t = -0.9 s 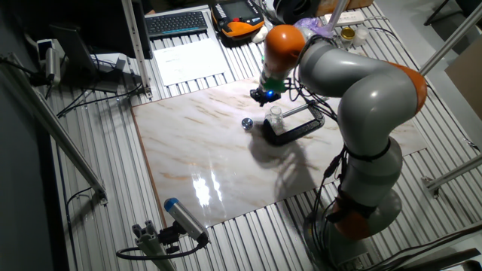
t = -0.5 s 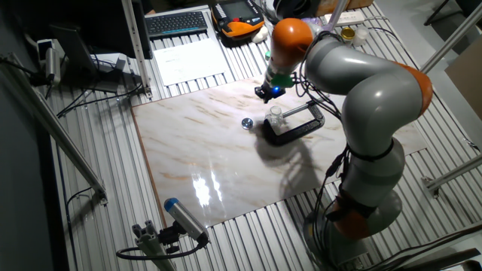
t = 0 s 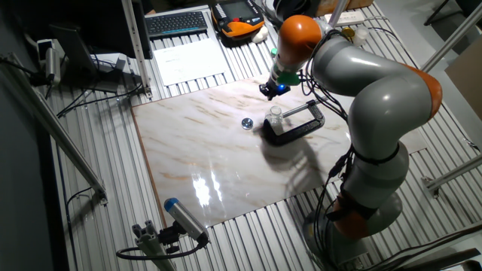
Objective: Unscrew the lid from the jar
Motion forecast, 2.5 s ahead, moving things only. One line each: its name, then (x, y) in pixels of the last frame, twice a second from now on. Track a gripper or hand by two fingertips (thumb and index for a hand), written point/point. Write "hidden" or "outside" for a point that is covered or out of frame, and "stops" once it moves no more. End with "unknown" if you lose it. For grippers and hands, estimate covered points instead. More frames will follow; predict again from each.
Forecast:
human hand: outside outside outside (160, 11)/(170, 9) (173, 10)/(181, 10) (179, 15)/(188, 17)
gripper: (269, 98)/(269, 98) (272, 97)/(272, 97) (277, 94)/(277, 94) stops

